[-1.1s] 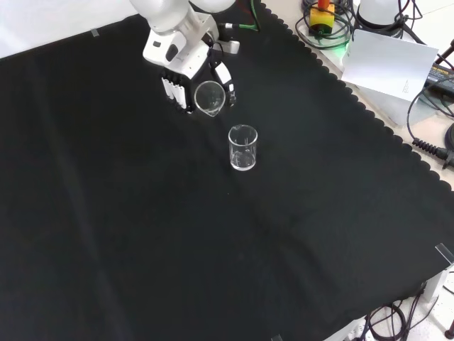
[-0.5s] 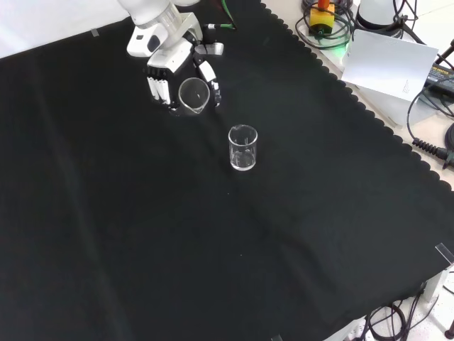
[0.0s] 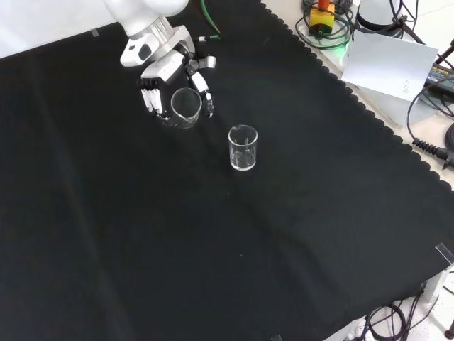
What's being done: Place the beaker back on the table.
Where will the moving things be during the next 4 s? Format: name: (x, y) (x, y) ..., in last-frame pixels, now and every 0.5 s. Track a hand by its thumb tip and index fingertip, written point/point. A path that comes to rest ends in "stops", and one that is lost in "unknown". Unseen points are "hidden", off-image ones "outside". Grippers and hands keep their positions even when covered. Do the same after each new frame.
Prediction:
clear glass beaker with spout: (184, 109) (182, 125) (180, 132) (178, 137) stops
white and black robot hand: (209, 115)/(167, 119) (206, 130)/(164, 136) (204, 137)/(164, 144) (201, 141)/(163, 149) (200, 142)/(163, 149) (200, 142)/(163, 149) (196, 142)/(161, 149) (193, 140)/(158, 150) (196, 131)/(153, 140)

